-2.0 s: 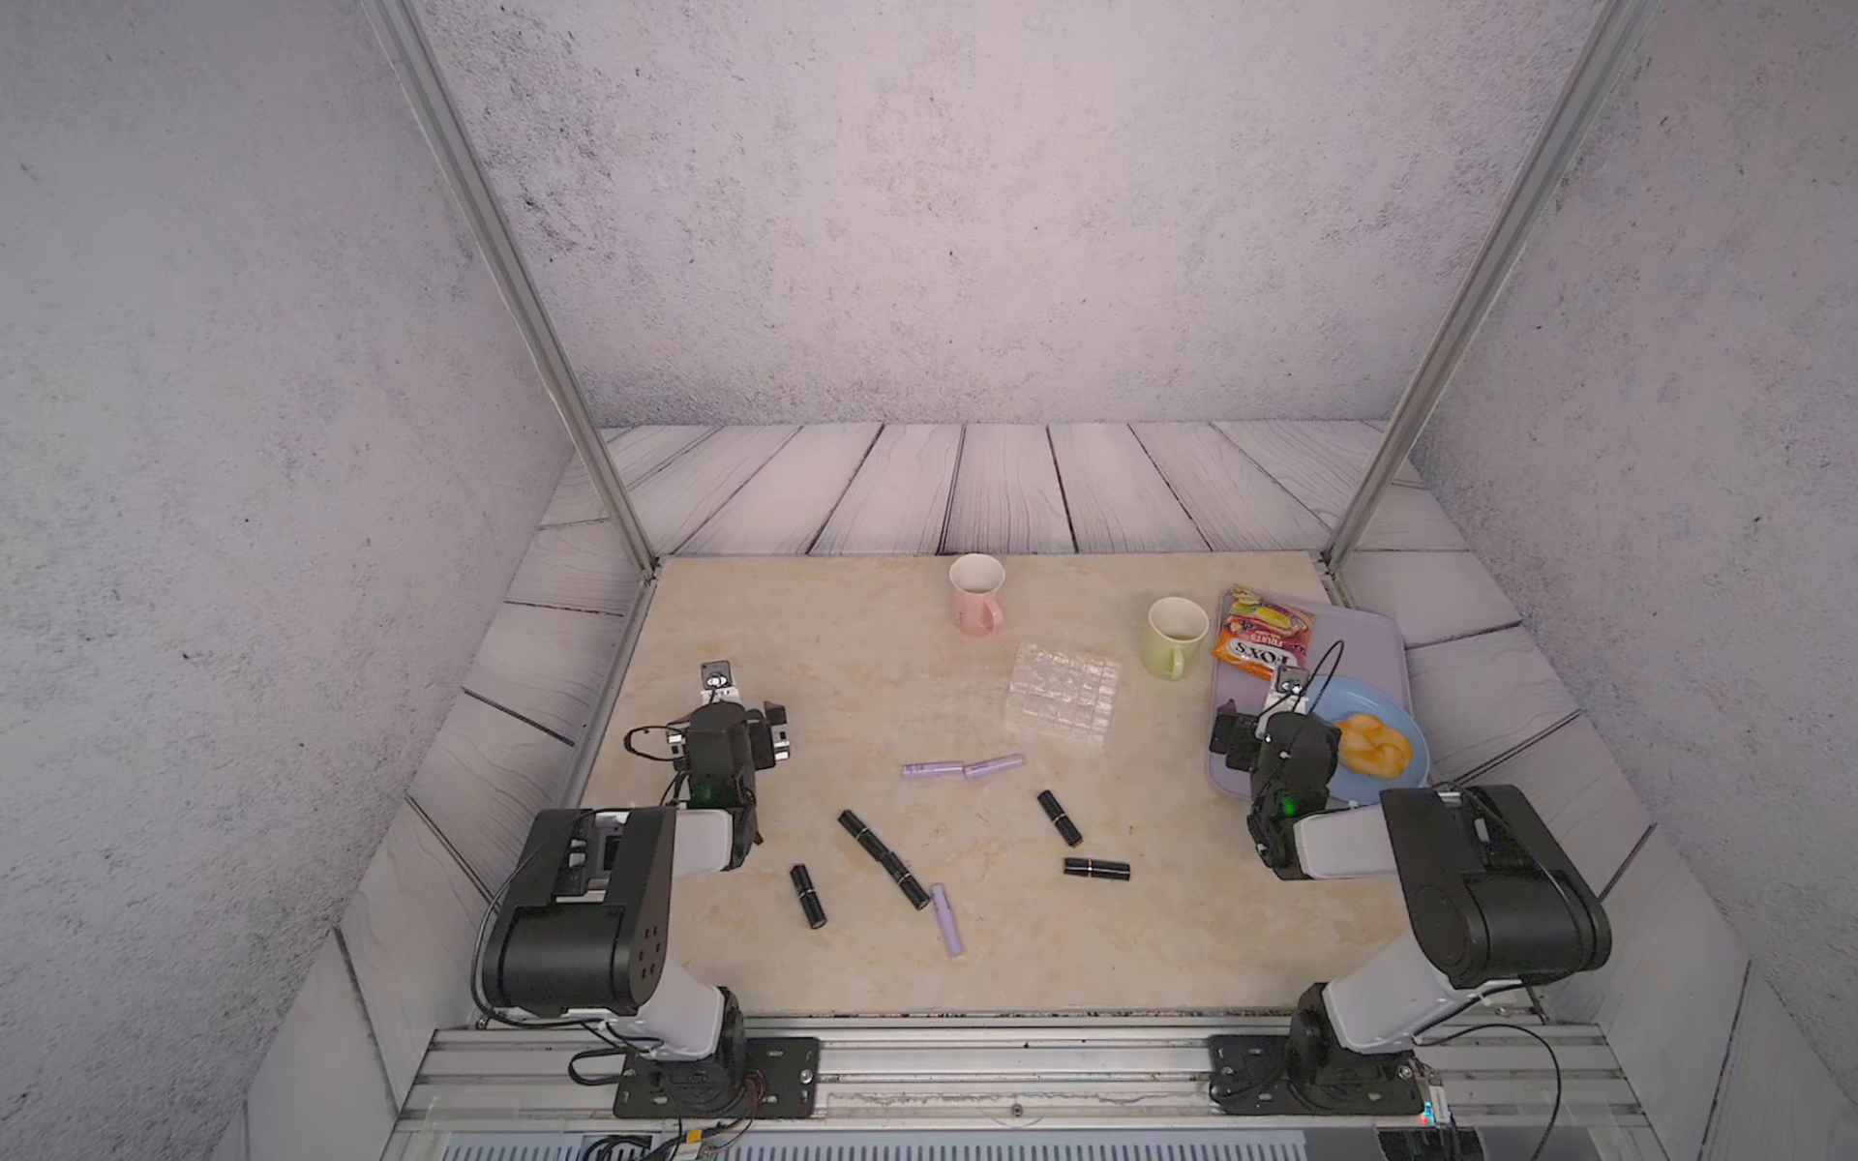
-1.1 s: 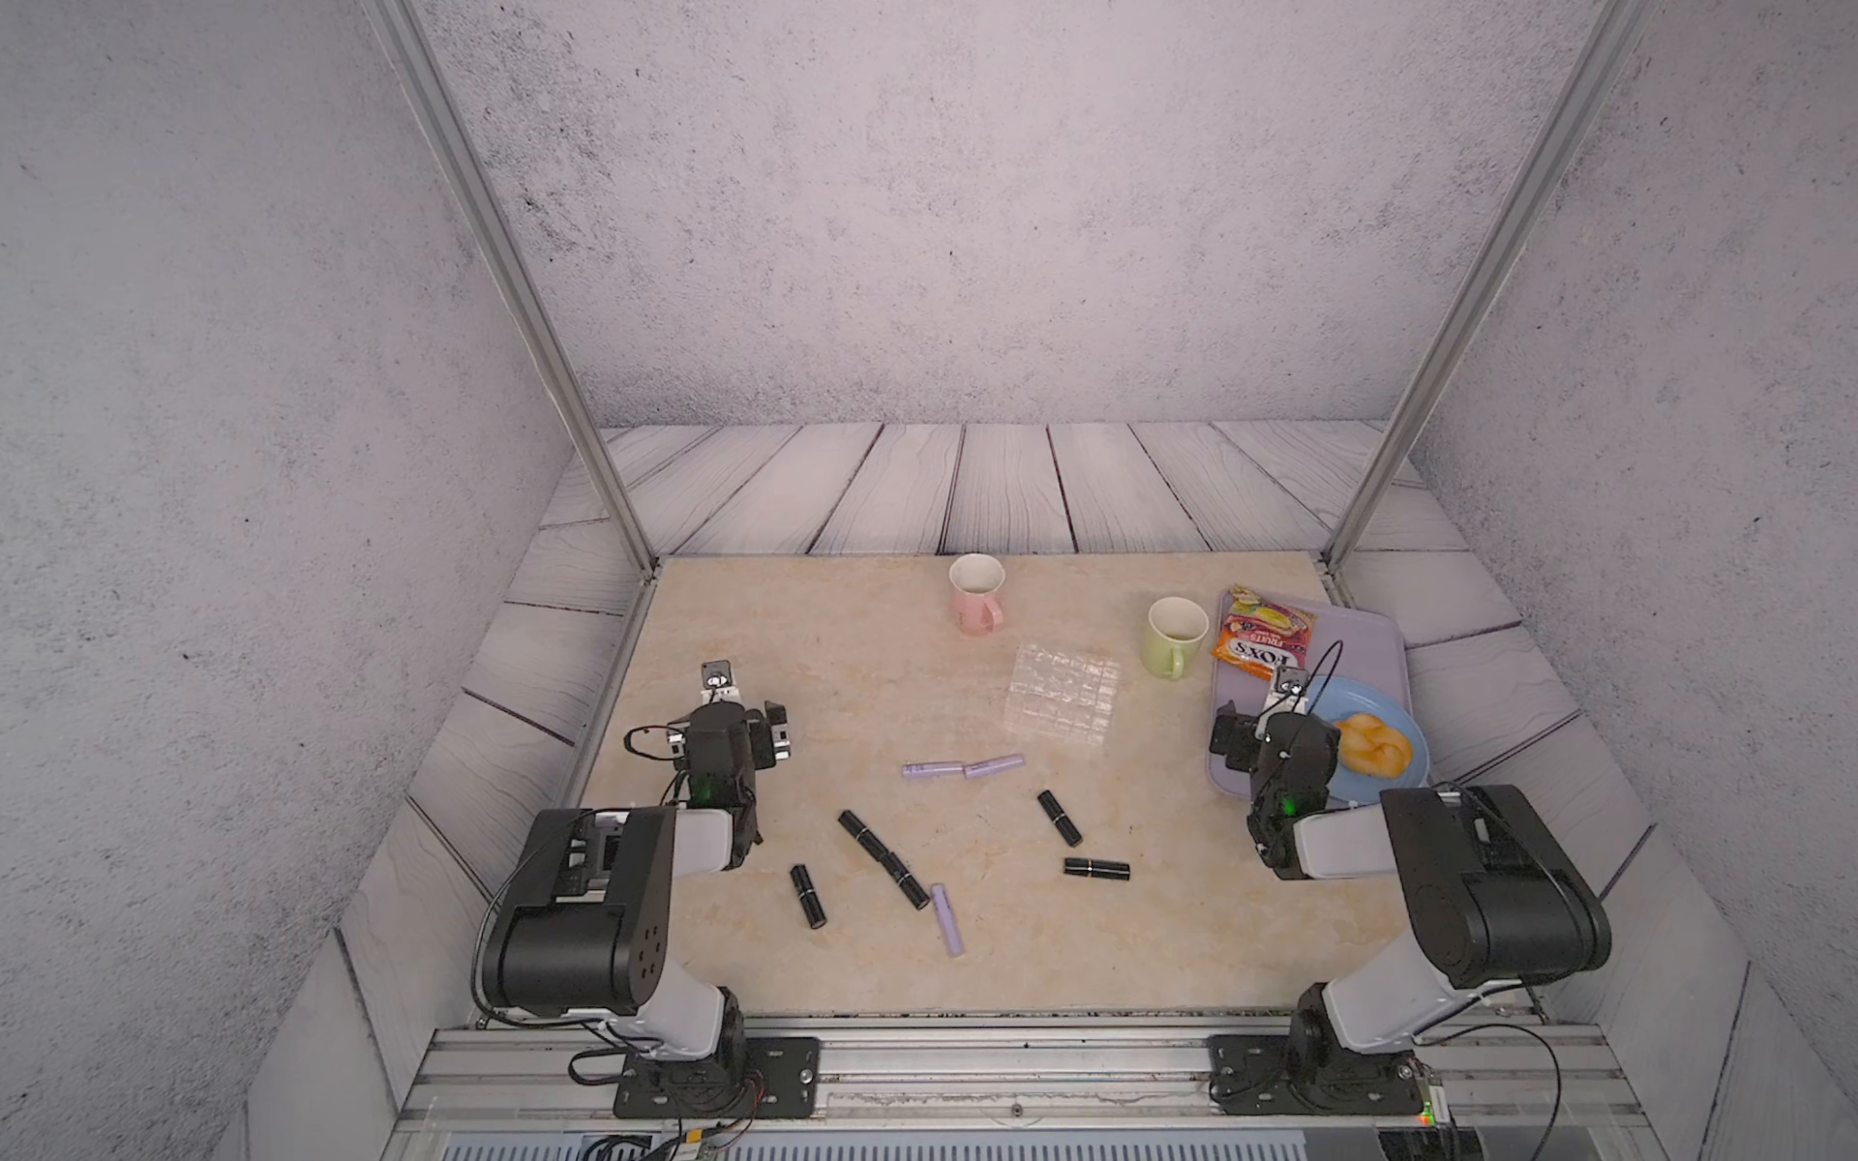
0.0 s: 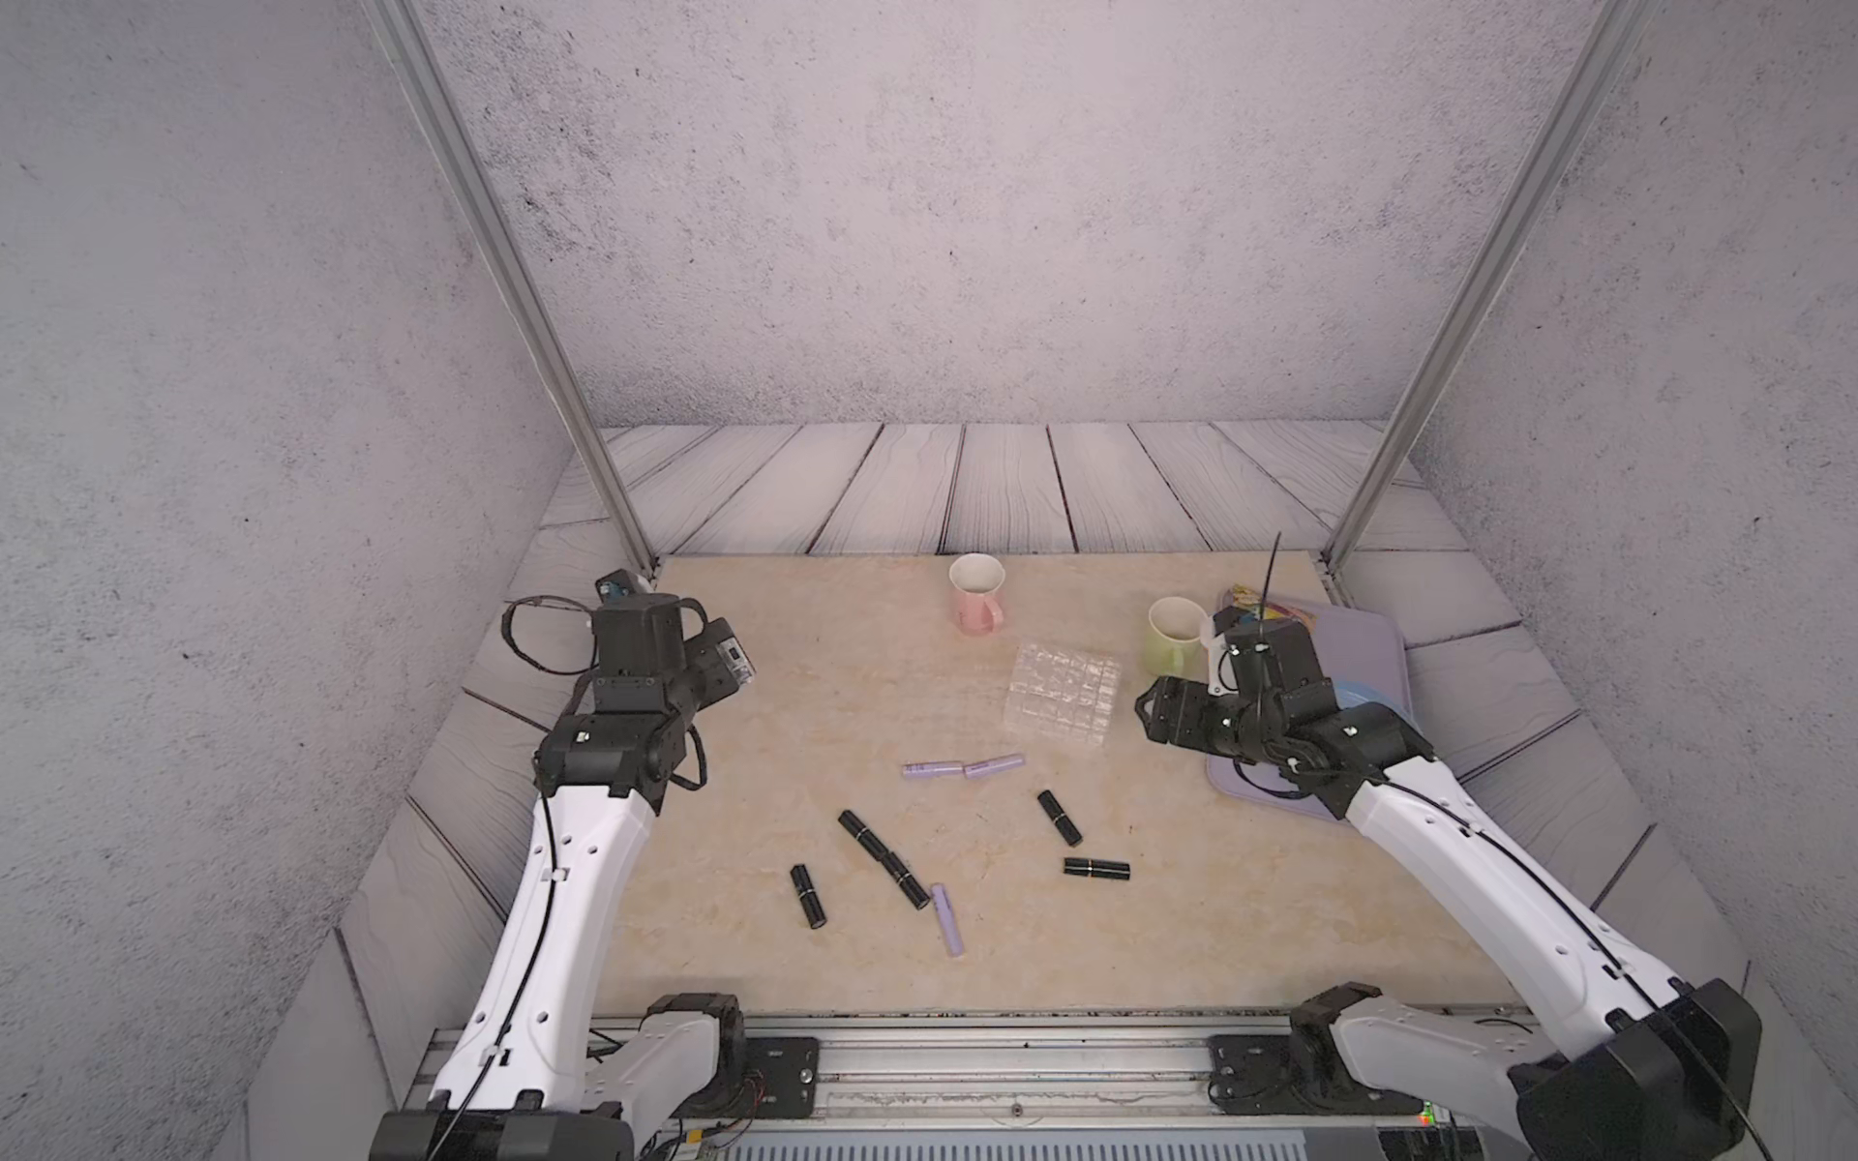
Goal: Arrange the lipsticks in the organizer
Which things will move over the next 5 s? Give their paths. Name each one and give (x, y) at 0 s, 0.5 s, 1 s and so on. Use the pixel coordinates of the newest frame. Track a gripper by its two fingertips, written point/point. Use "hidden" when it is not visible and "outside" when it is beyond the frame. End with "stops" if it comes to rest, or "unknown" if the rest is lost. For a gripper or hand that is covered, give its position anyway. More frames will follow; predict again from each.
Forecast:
lavender lipstick tube: (946, 920) (946, 920) (946, 920) hidden hidden (987, 877) (1004, 864) (1004, 825) (999, 778) (994, 732) (989, 716)
robot's left gripper: (663, 675)/(730, 641) (826, 750)/(881, 737) (764, 765)/(816, 741) (753, 775)/(802, 747) (753, 778)/(802, 750) (796, 771)/(851, 736) (948, 846)/(978, 813) (989, 859)/(1007, 843) (989, 843)/(996, 837) (962, 730)/(967, 725) (968, 714)/(973, 710)
robot's right gripper: (1140, 705)/(1197, 718) (1071, 802)/(1104, 795) (963, 920)/(1000, 882) (945, 942)/(976, 905) (947, 943)/(968, 918) (1001, 912)/(1008, 905) (1032, 891)/(1037, 881) (1020, 883)/(1024, 872) (1012, 874)/(1037, 829) (1020, 713)/(1049, 731) (994, 699)/(1000, 719)

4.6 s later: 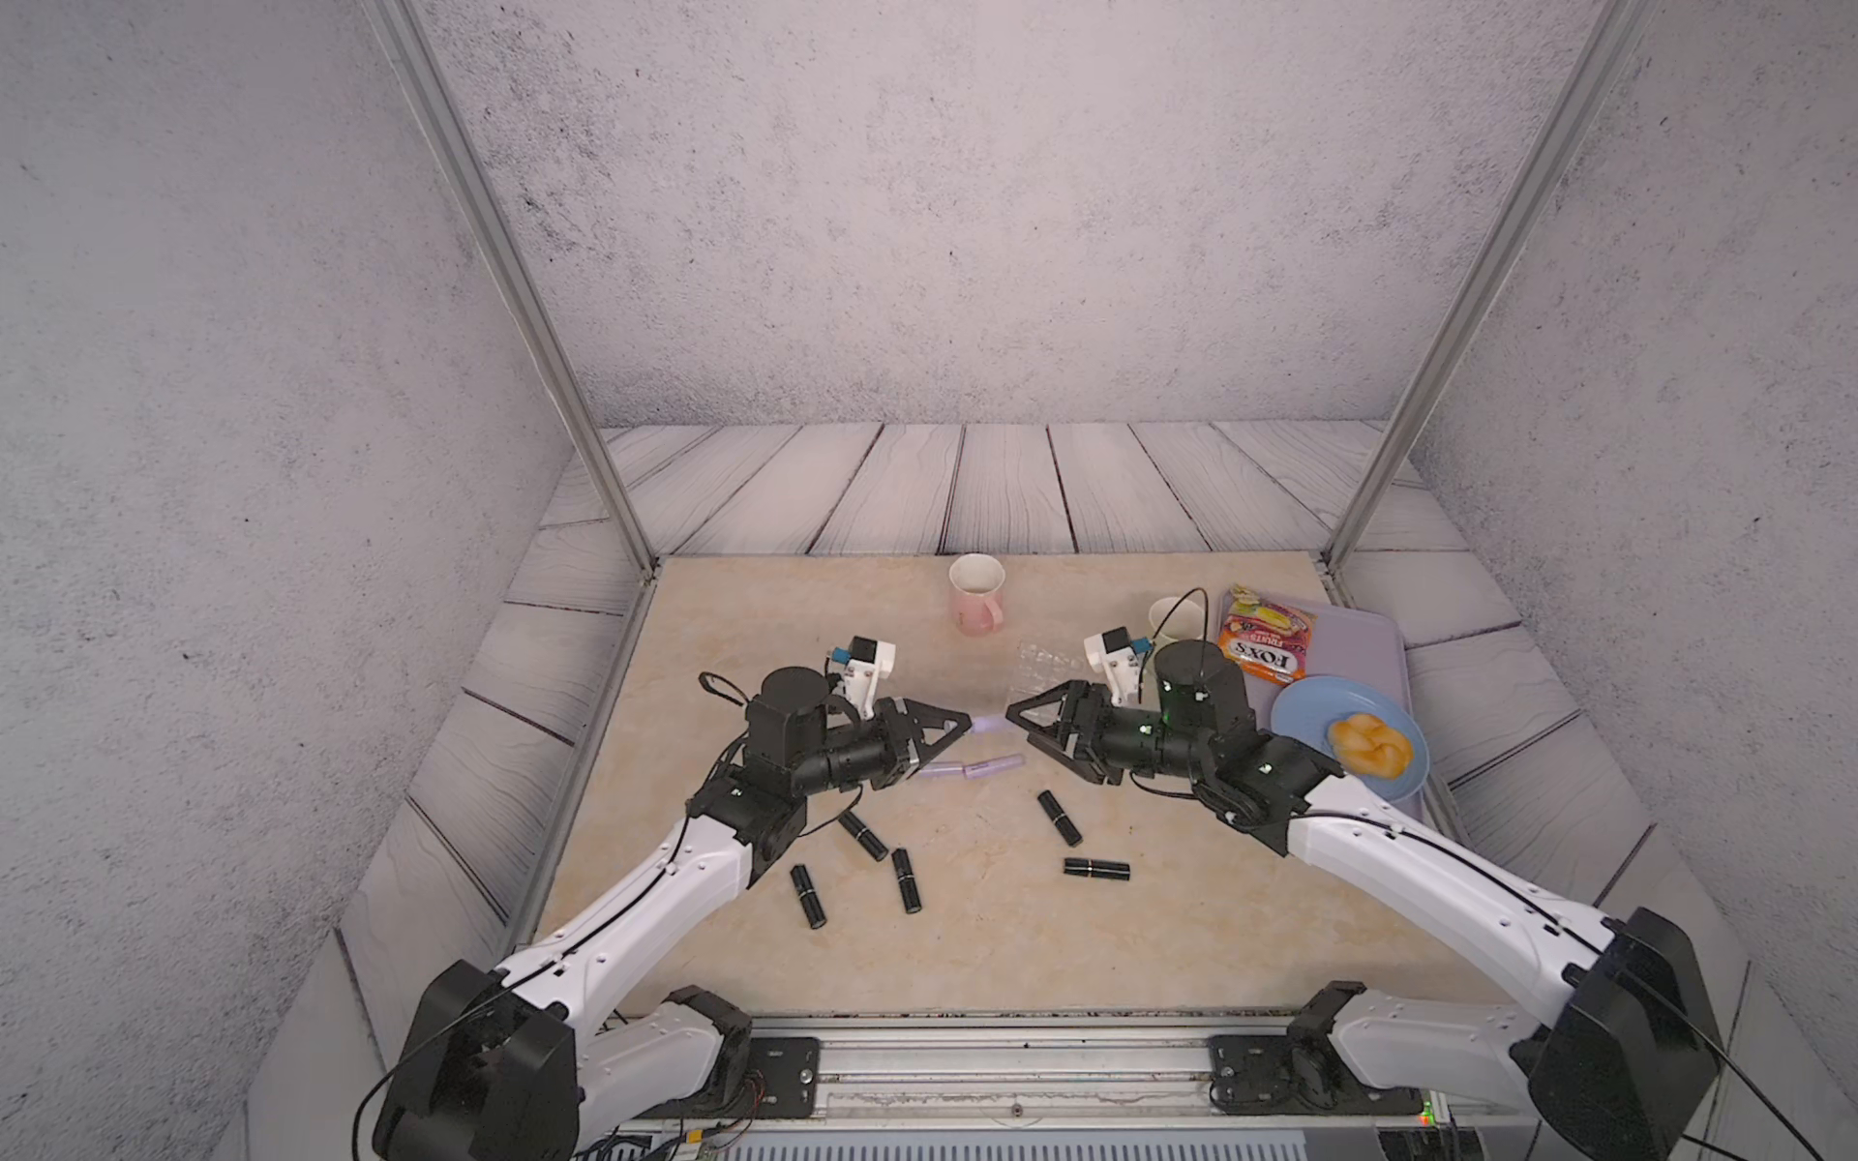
robot's left gripper: (963, 725)/(968, 720) (968, 711)/(973, 706) (967, 711)/(972, 706) (964, 721)/(975, 711) (853, 700)/(875, 680) (835, 728)/(857, 711) (823, 736)/(844, 720) (822, 735)/(843, 720) (822, 736)/(842, 720) (822, 731)/(842, 715) (762, 755)/(795, 733)
robot's right gripper: (1009, 711)/(1030, 735) (993, 696)/(997, 712) (996, 689)/(998, 705) (1000, 684)/(1002, 694) (1066, 597)/(1074, 601) (1041, 617)/(1050, 617) (1024, 614)/(1033, 613) (1021, 622)/(1030, 621) (1021, 623)/(1031, 623) (1013, 627)/(1040, 626) (999, 622)/(1044, 619)

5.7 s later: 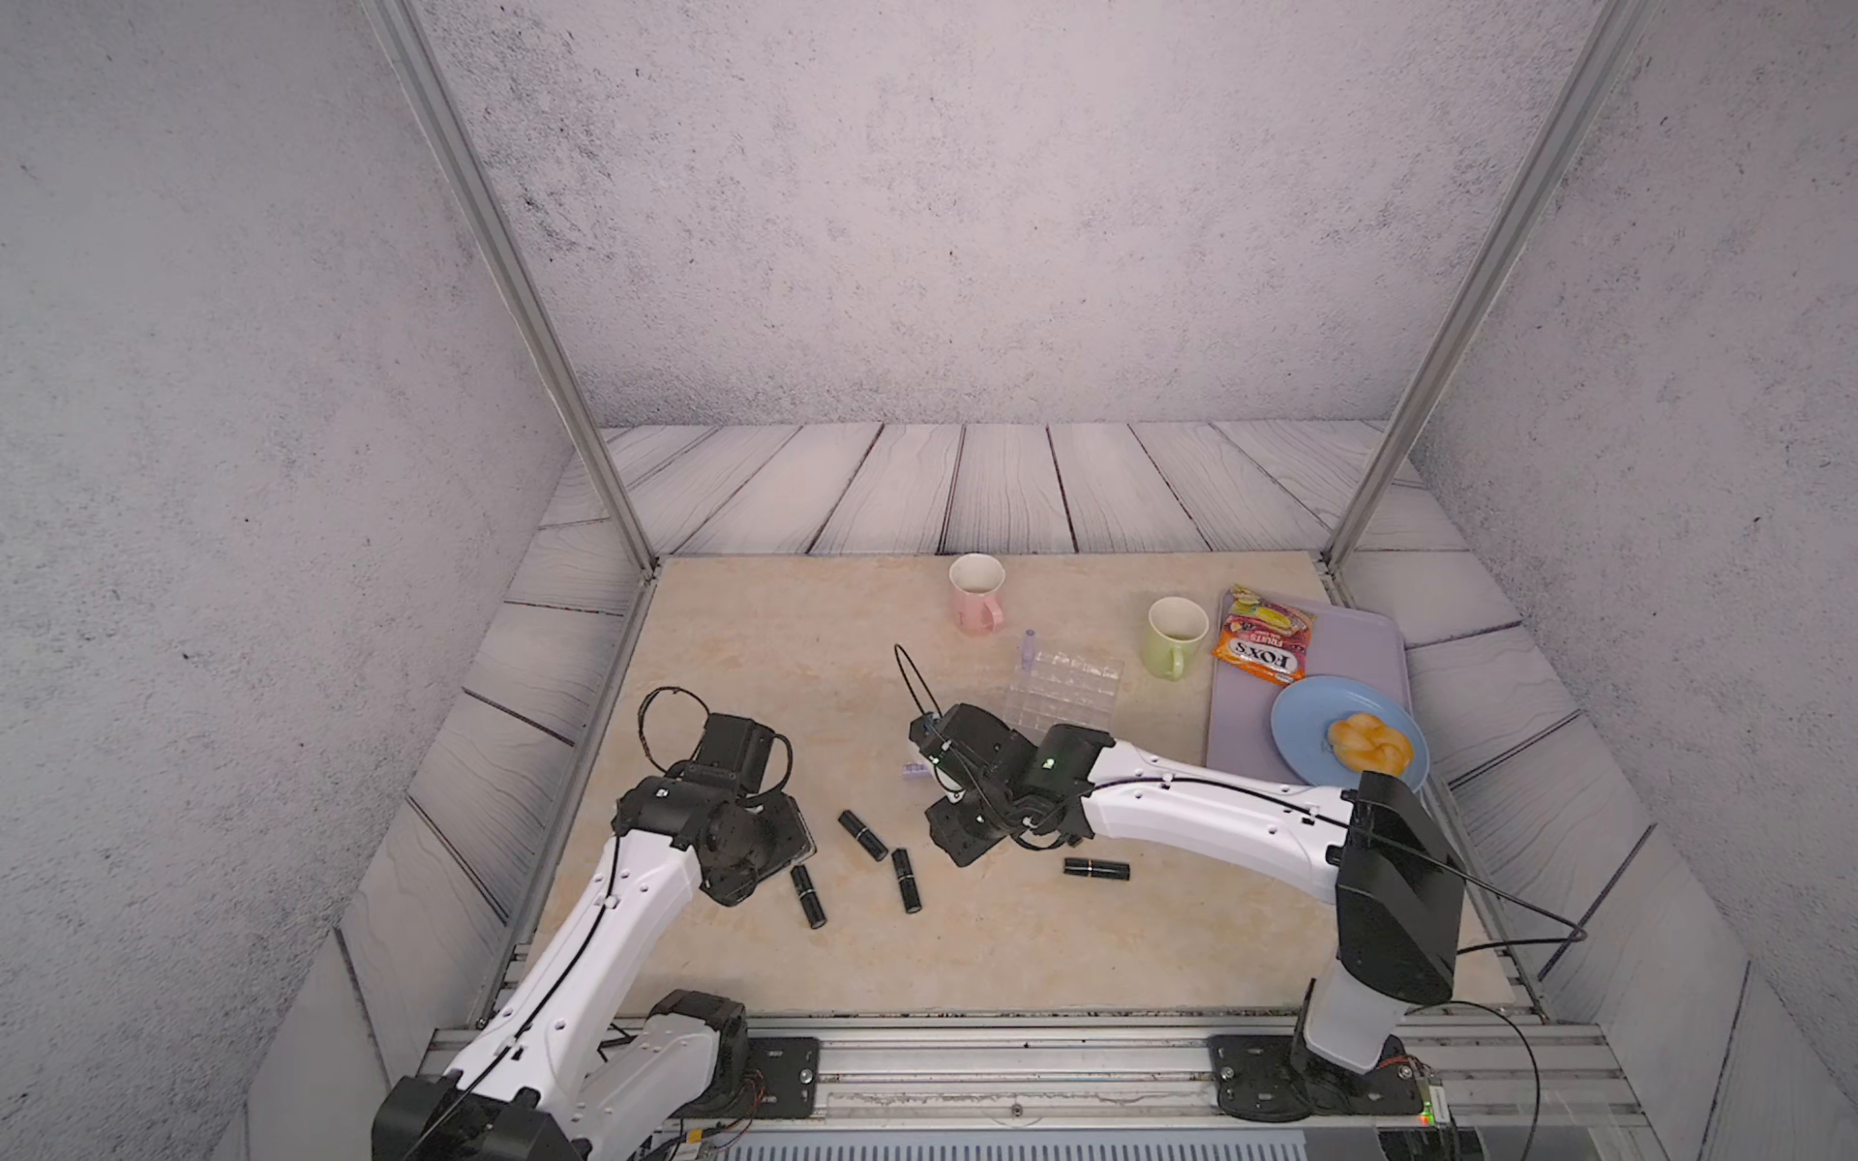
lavender lipstick tube: (932, 769) (932, 769) (932, 769) (932, 769) (932, 769) (927, 771) (924, 775) (959, 739) (985, 718) (994, 722) (1003, 725)
robot's left gripper: (764, 871)/(806, 846) (784, 838)/(821, 814) (855, 745)/(899, 741) (894, 752)/(932, 764) (913, 756)/(944, 770) (921, 772)/(945, 784) (920, 779)/(929, 784) (932, 727)/(943, 733) (988, 735)/(998, 743) (993, 742)/(1004, 750) (979, 738)/(1003, 756)
robot's right gripper: (935, 837)/(962, 818) (940, 803)/(974, 783) (989, 768)/(1023, 755) (1019, 773)/(1054, 761) (1026, 775)/(1059, 763) (1027, 779)/(1060, 767) (1026, 779)/(1059, 767) (1035, 725)/(1072, 732) (1005, 689)/(1031, 702) (1001, 708)/(1014, 713) (998, 711)/(1006, 715)

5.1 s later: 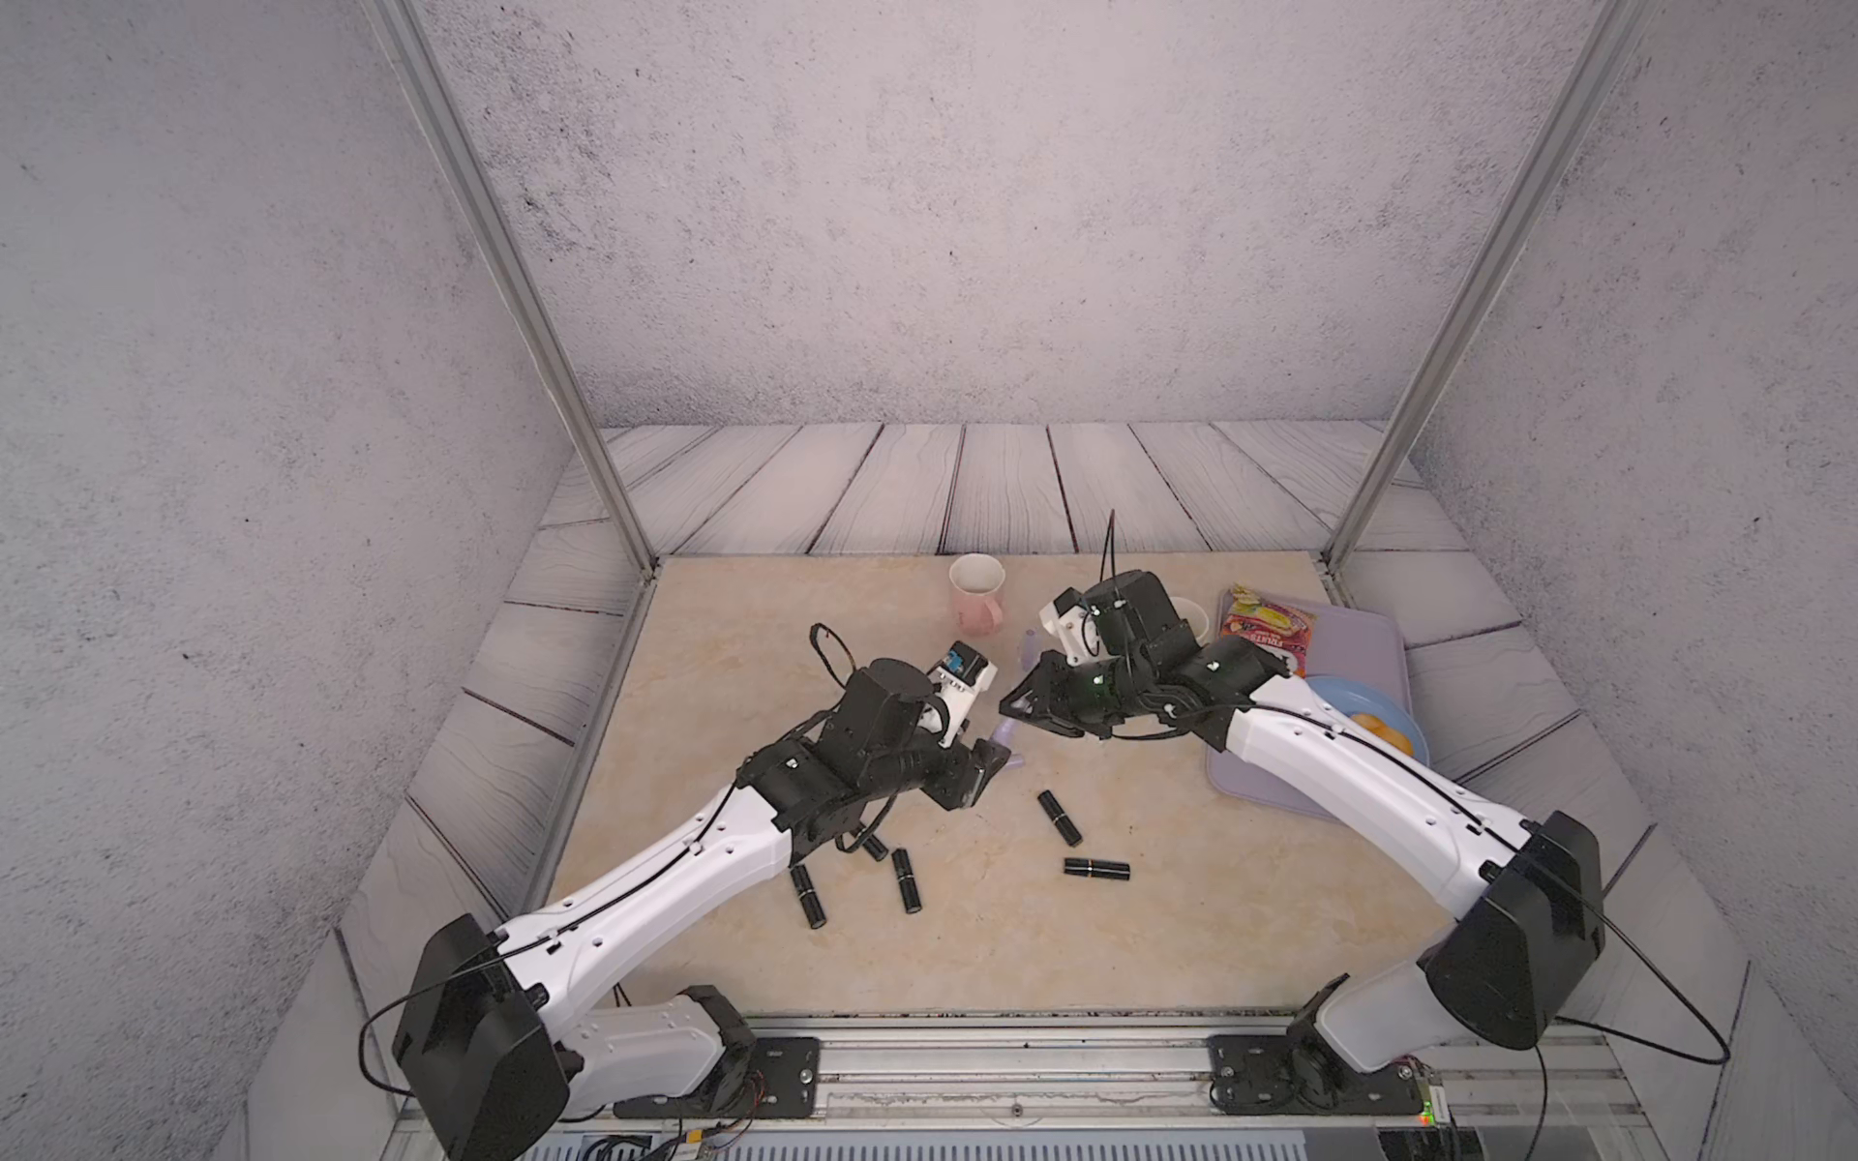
lavender lipstick tube: (1004, 726) (1022, 693) (1039, 660) hidden hidden hidden (1045, 656) stops
lavender lipstick tube: (993, 766) (993, 766) (993, 766) (993, 766) (993, 766) (993, 766) (993, 766) (993, 766) hidden hidden (1010, 714)
robot's left gripper: (965, 726)/(1006, 754) (828, 695)/(898, 692) (816, 730)/(882, 720) (819, 733)/(881, 723) (820, 734)/(882, 724) (855, 720)/(917, 722) (936, 740)/(983, 757) (963, 763)/(1000, 786) (972, 770)/(989, 784) (977, 776)/(987, 785) (988, 732)/(999, 741)
robot's right gripper: (1003, 706)/(1011, 710) (1077, 607)/(1087, 609) (1055, 615)/(1065, 615) (1047, 620)/(1056, 620) (1045, 629)/(1056, 629) (1045, 616)/(1077, 621) (1103, 689)/(1135, 697) (1119, 709)/(1150, 716) (1114, 713)/(1145, 721) (1107, 719)/(1137, 727) (1056, 707)/(1085, 728)

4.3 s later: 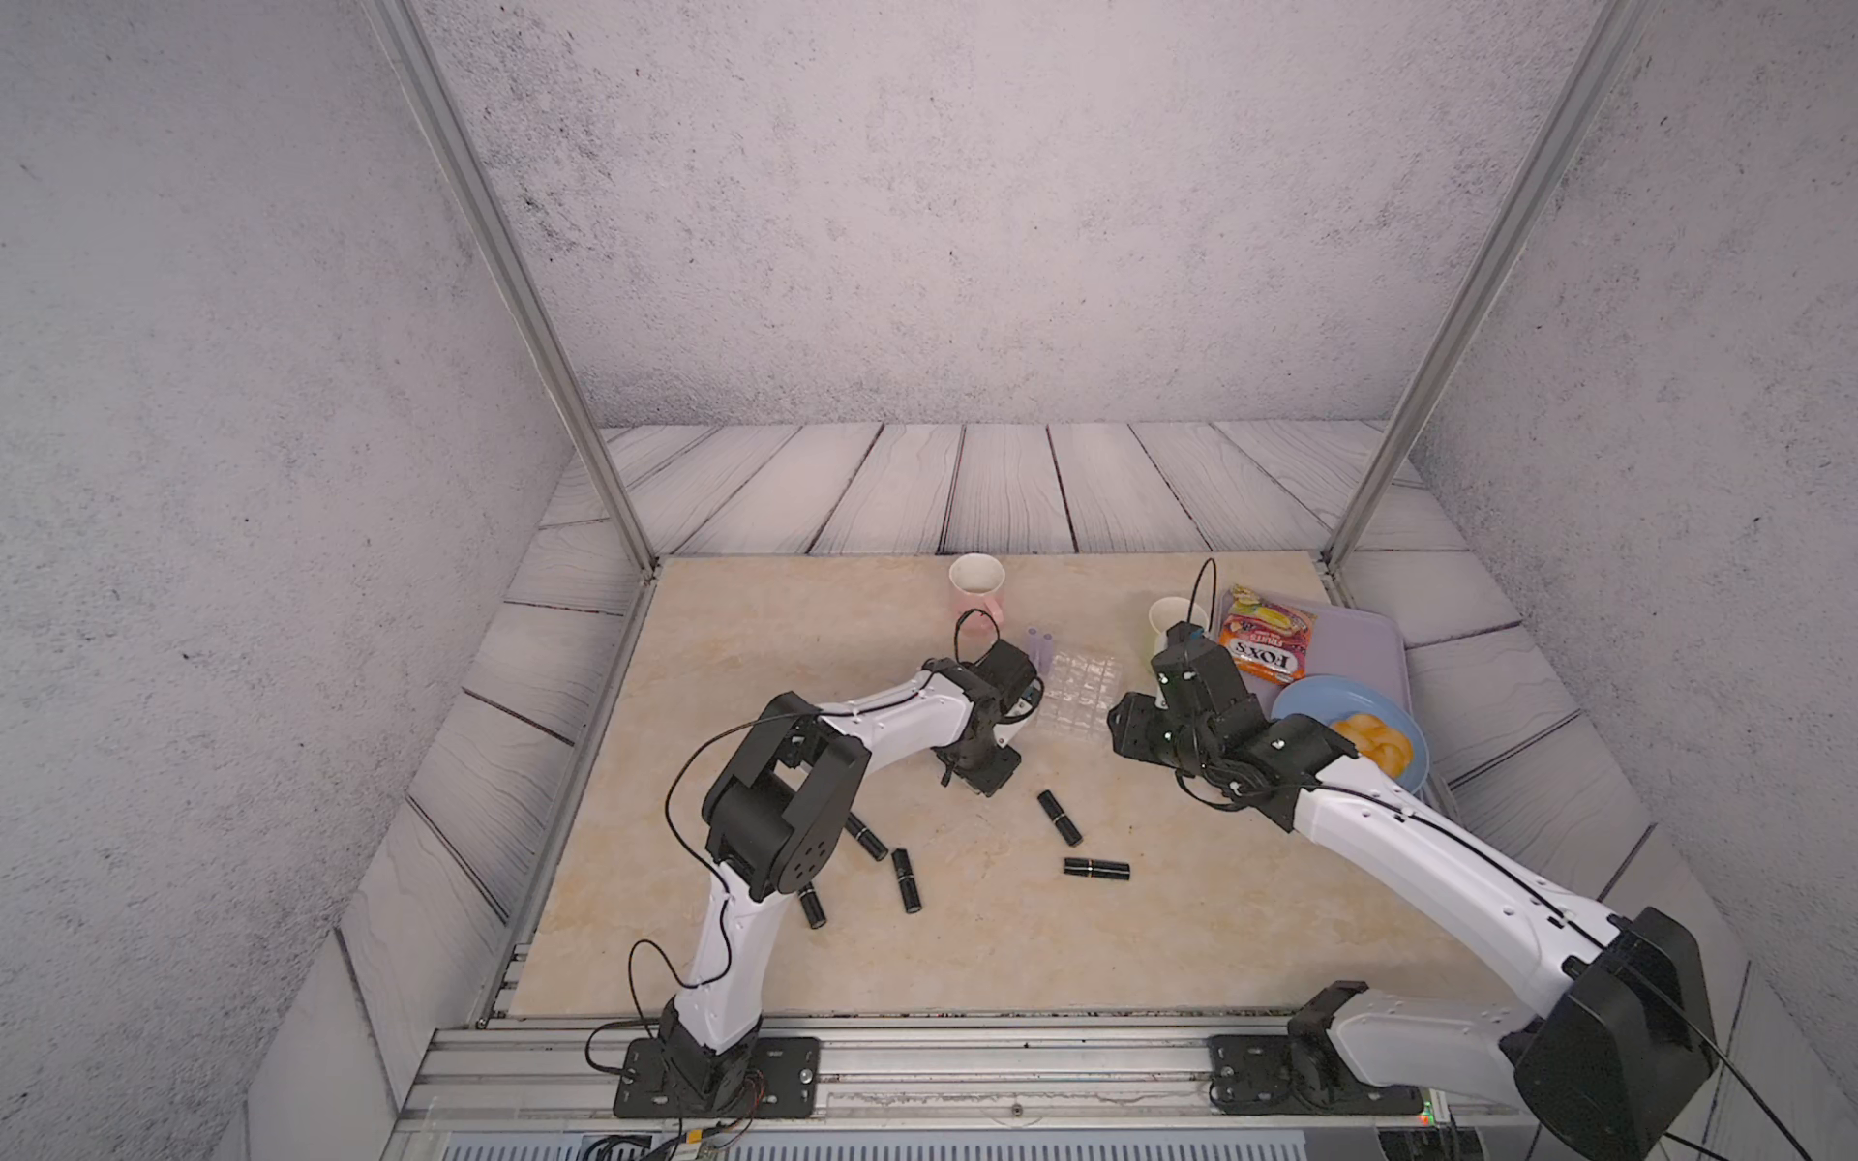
lavender lipstick tube: hidden (1010, 714) (1021, 716) (1028, 717) hidden hidden hidden hidden hidden hidden (1060, 659)
robot's left gripper: (979, 775)/(990, 784) (976, 743)/(988, 752) (1006, 731)/(1017, 741) (1010, 739)/(1021, 749) (902, 661)/(971, 682) (874, 713)/(937, 709) (872, 716)/(932, 710) (874, 718)/(933, 711) (875, 717)/(933, 710) (875, 716)/(933, 709) (787, 682)/(861, 667)
robot's right gripper: (1111, 717)/(1141, 724) (1076, 727)/(1112, 744) (1034, 688)/(1052, 707) (1030, 701)/(1036, 708) (1086, 630)/(1094, 636) (1095, 617)/(1106, 619) (1071, 622)/(1081, 624) (1063, 623)/(1073, 624) (1062, 613)/(1072, 614) (1062, 635)/(1075, 636) (1063, 609)/(1096, 616)

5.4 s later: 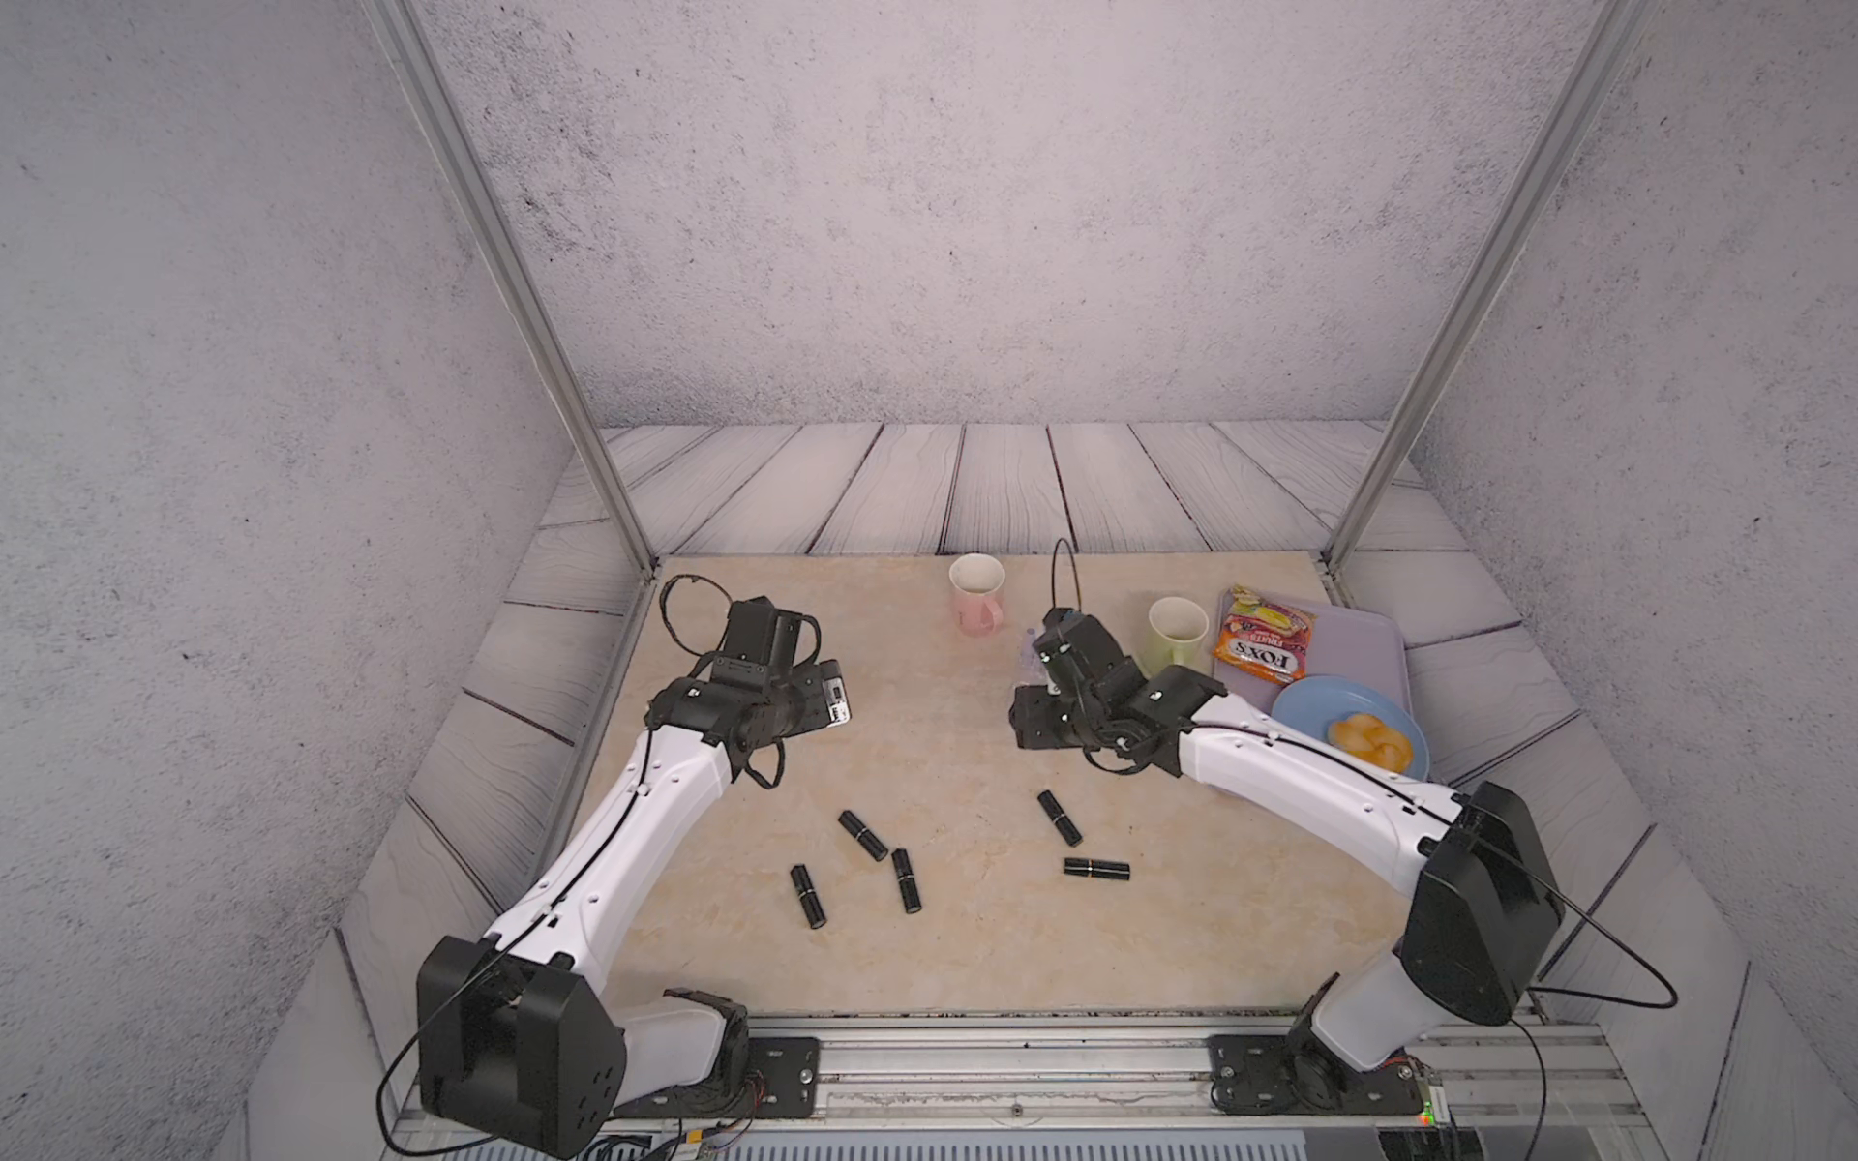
black lipstick tube: (906, 879) (906, 879) (906, 879) (916, 877) (967, 816) (1018, 775) (1049, 741) (1049, 739) (1041, 738) (1028, 740) (1013, 742)
robot's left gripper: (768, 711)/(835, 692) (674, 748)/(736, 711) (682, 760)/(744, 721) (681, 760)/(744, 720) (735, 743)/(790, 711) (868, 766)/(903, 769) (951, 778)/(983, 806) (1019, 745)/(1044, 779) (1038, 769)/(1047, 784) (1019, 756)/(1030, 769) (998, 761)/(1009, 775)
robot's right gripper: (1010, 717)/(1051, 715) (901, 853)/(933, 836) (882, 883)/(910, 863) (906, 885)/(919, 875) (963, 829)/(973, 820) (1006, 786)/(1016, 772) (1036, 753)/(1047, 742) (1037, 753)/(1046, 747) (1025, 755)/(1033, 749) (1030, 739)/(1058, 731) (1019, 719)/(1047, 719)

